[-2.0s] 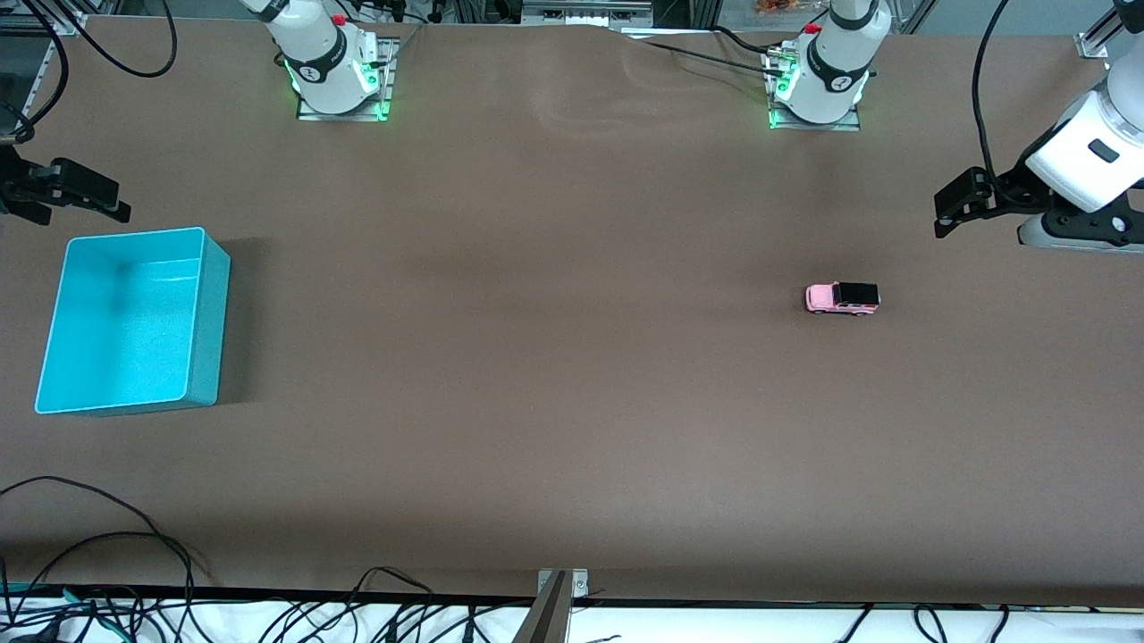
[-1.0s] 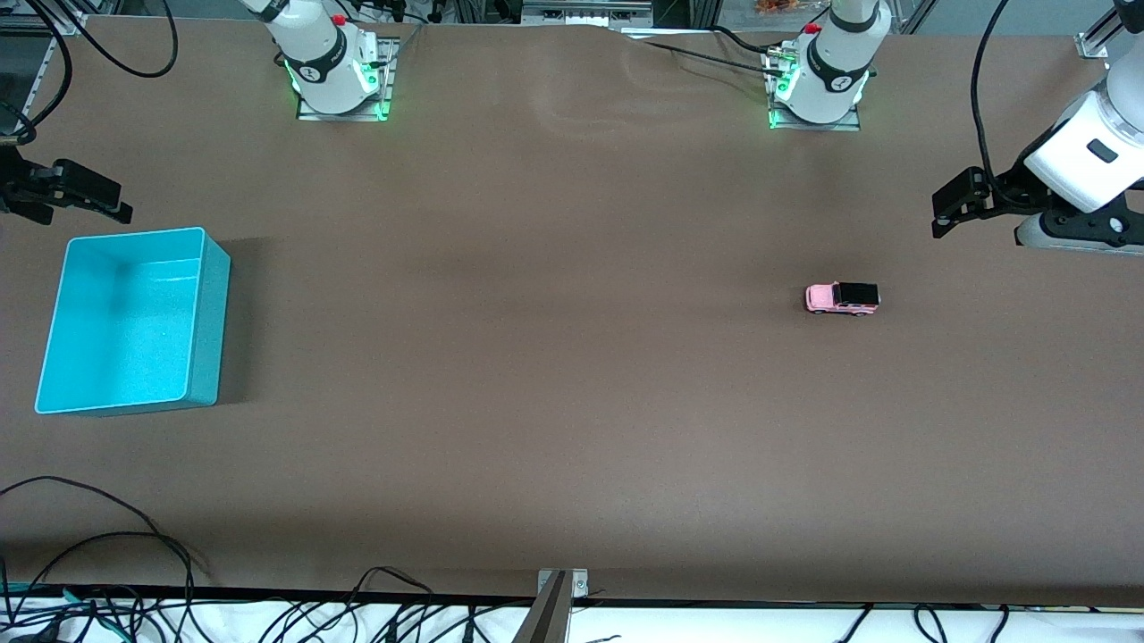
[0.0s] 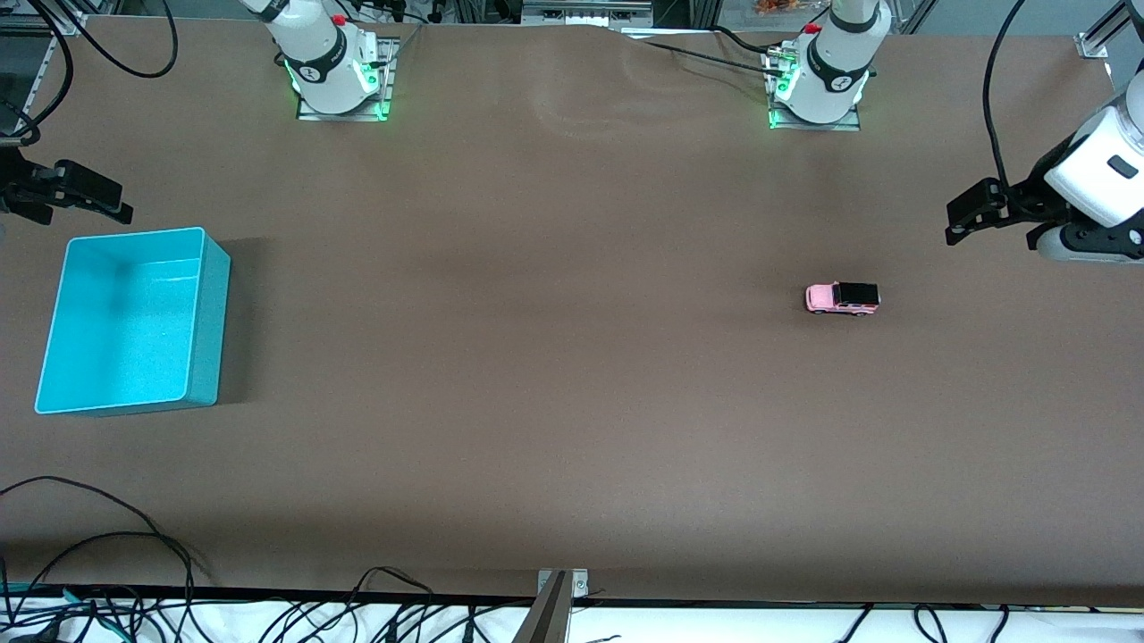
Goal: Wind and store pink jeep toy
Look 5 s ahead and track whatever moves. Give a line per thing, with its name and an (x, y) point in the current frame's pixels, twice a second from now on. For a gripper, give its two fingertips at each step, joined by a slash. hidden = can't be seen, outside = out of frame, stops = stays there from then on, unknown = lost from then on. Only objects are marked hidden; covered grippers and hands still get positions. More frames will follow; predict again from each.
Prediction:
robot's left gripper: (952, 236)/(1025, 241) (971, 250)/(1042, 251) (956, 261)/(1024, 262) (940, 271)/(1004, 272) (898, 302)/(956, 303) (867, 311)/(919, 312) (851, 310)/(900, 314) (841, 285)/(882, 311) (849, 272)/(866, 315) (847, 272)/(853, 316) (850, 281)/(853, 311)

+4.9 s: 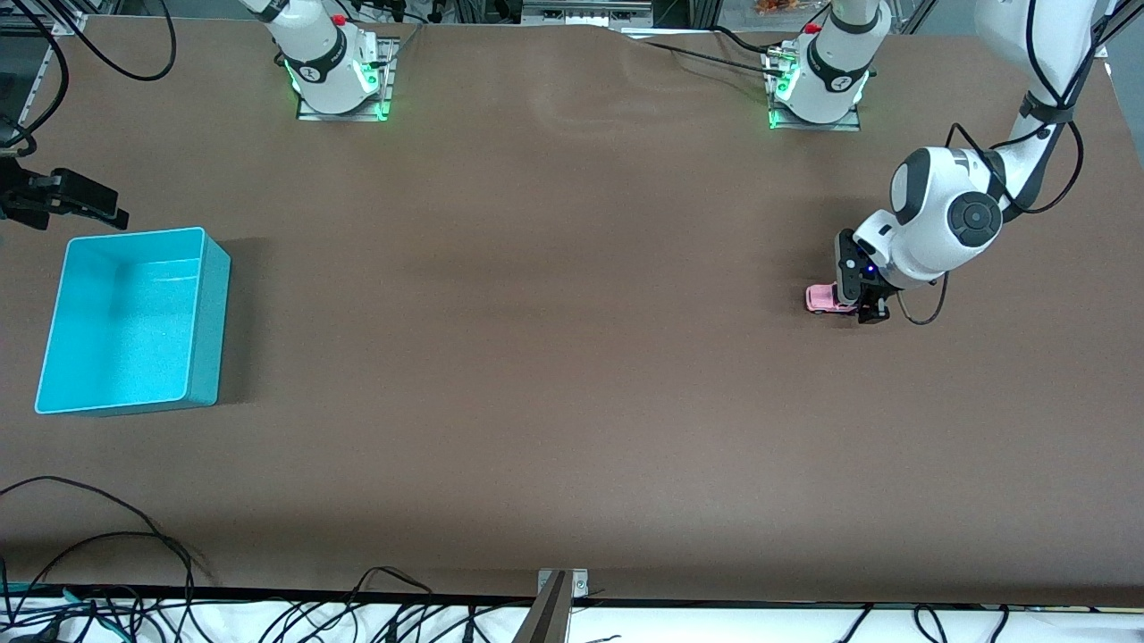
robot's left gripper: (851, 276)/(854, 314) (851, 288)/(853, 310) (850, 295)/(854, 317) (827, 292)/(830, 314) (841, 293)/(845, 315) (849, 293)/(855, 315) (849, 293)/(855, 315) (851, 293)/(856, 315) stops
robot's right gripper: (50, 222)/(122, 222) (53, 218)/(126, 217) (64, 219)/(137, 217) (78, 225)/(148, 223) (86, 235)/(155, 234) (91, 236)/(159, 235) stops

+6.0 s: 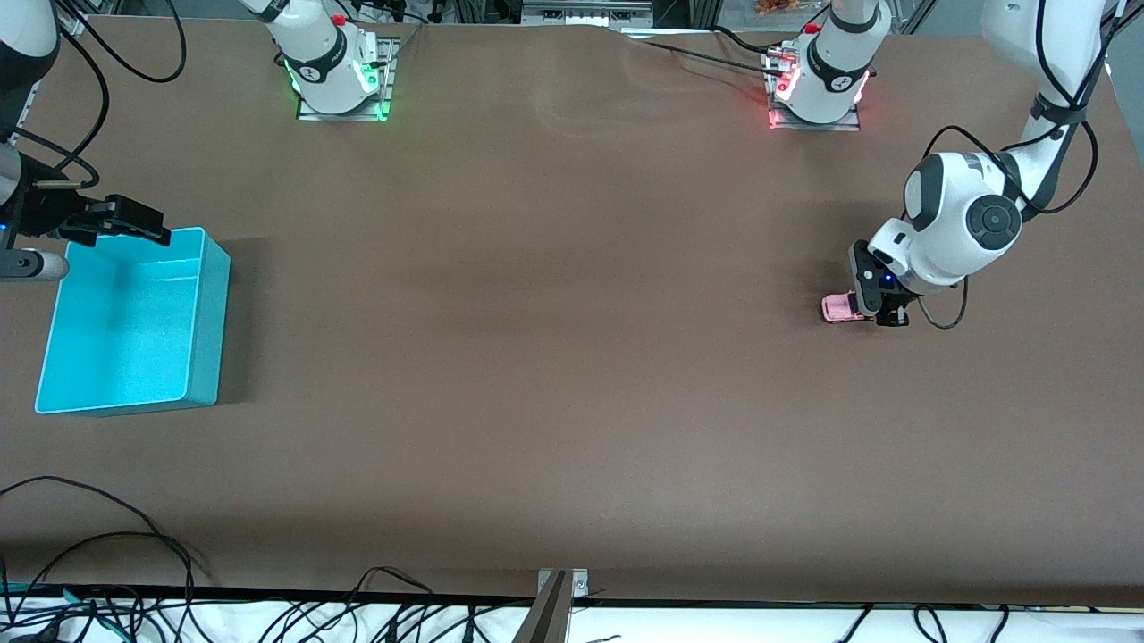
pink toy jeep: (858, 309) (858, 309) (866, 311) (919, 327) (912, 327) (907, 327) (881, 327) (854, 327) stops
robot's left gripper: (865, 293)/(870, 315) (865, 293)/(870, 315) (869, 294)/(874, 316) (925, 312)/(931, 334) (920, 312)/(925, 334) (920, 311)/(925, 333) (889, 313)/(894, 336) (861, 312)/(867, 335) (859, 312)/(864, 336) (856, 304)/(867, 348) (854, 305)/(864, 346)

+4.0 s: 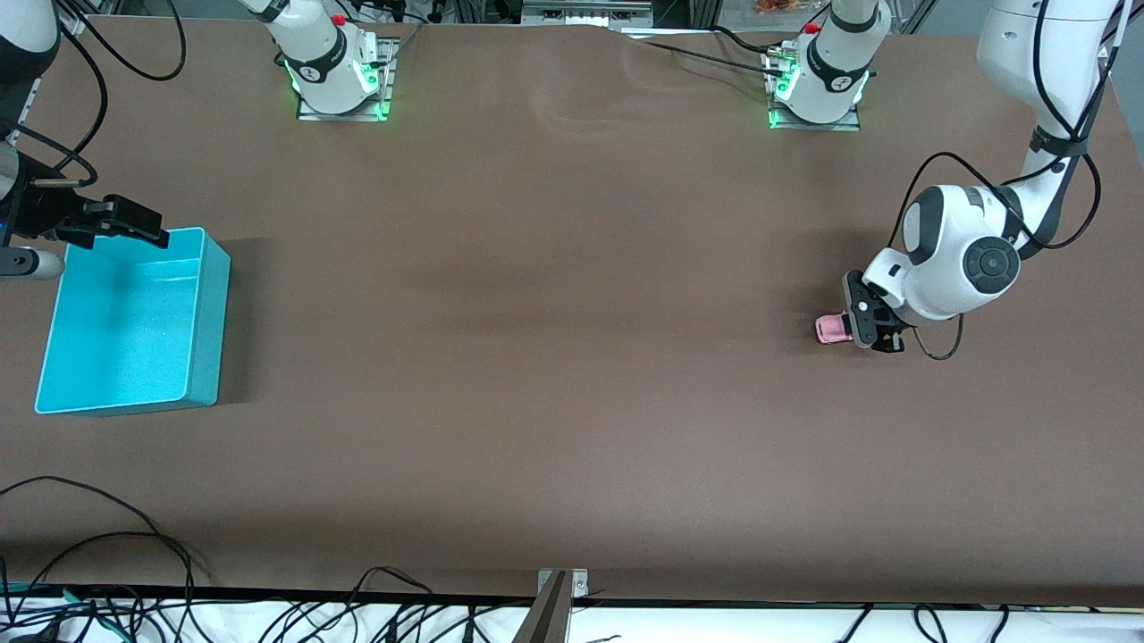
pink toy jeep: (853, 327) (853, 327) (853, 327) (853, 325) (853, 325) (856, 328) (865, 330) (882, 330) (899, 329) (912, 328) (922, 328)
robot's left gripper: (859, 312)/(864, 336) (856, 304)/(867, 348) (854, 305)/(864, 346) (854, 312)/(856, 337) (854, 312)/(857, 336) (859, 319)/(862, 343) (858, 318)/(860, 342) (865, 318)/(867, 342) (896, 317)/(898, 341) (932, 316)/(934, 340) (950, 315)/(953, 339)

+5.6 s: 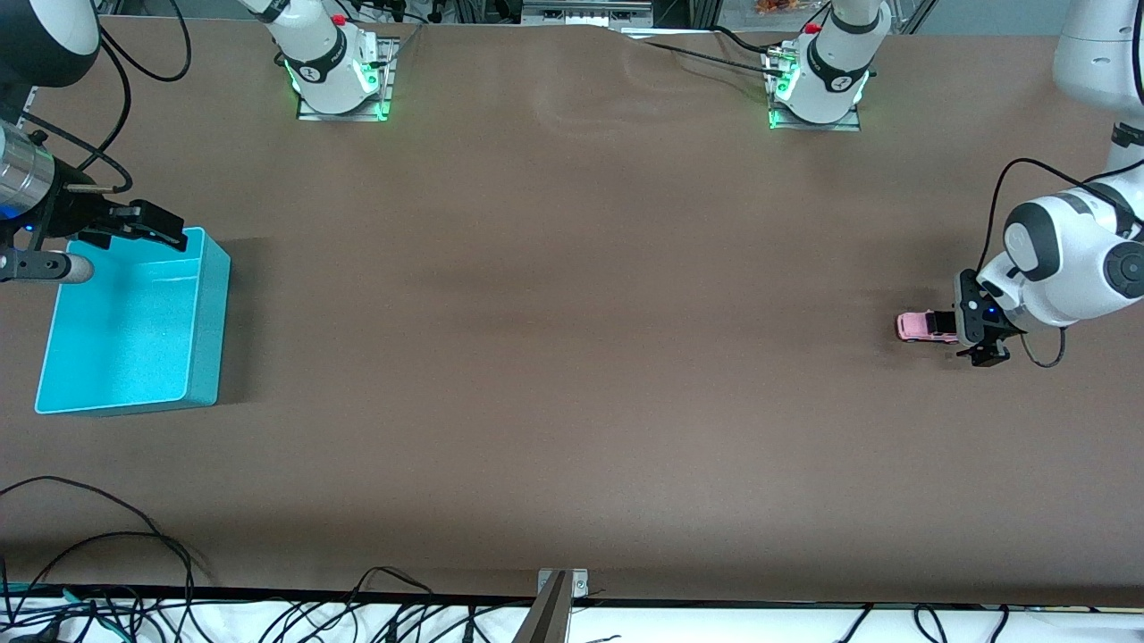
pink toy jeep: (933, 327) (877, 324) (794, 320) (694, 315) (594, 309) (503, 304) (436, 299) (412, 296) stops
robot's left gripper: (958, 309)/(962, 353) (1014, 310)/(1020, 362) (1045, 301)/(1068, 358) (1040, 268)/(1089, 322) (1022, 215)/(1096, 244) (1014, 211)/(1091, 230) (983, 220)/(1058, 222) (978, 221)/(1052, 221) (975, 225)/(1048, 224) (968, 231)/(1041, 230) (969, 233)/(1042, 232)
robot's right gripper: (111, 242)/(180, 244) (110, 241)/(178, 244) (128, 243)/(195, 244) (157, 246)/(222, 245) (187, 261)/(248, 256) (202, 268)/(261, 261) (254, 283)/(307, 265) (305, 296)/(346, 260) (353, 314)/(379, 272) (371, 318)/(390, 274) (402, 323)/(418, 280)

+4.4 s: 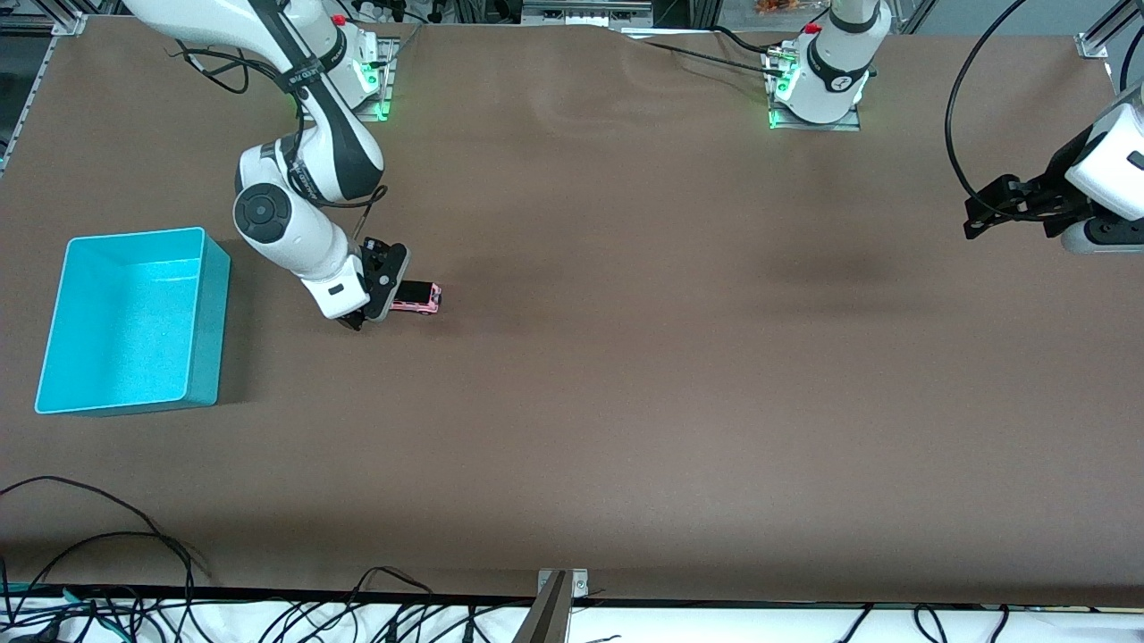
pink toy jeep: (406, 296) (406, 296) (406, 296) (406, 296) (350, 292) (252, 281) (169, 268) (138, 264) (138, 269) (153, 278) (159, 283)
robot's right gripper: (370, 318)/(389, 274) (395, 321)/(411, 278) (420, 313)/(432, 271) (412, 314)/(421, 280) (376, 315)/(383, 290) (259, 289)/(266, 262) (176, 282)/(183, 255) (146, 276)/(149, 250) (152, 282)/(155, 257) (167, 290)/(169, 266) (172, 293)/(174, 269)

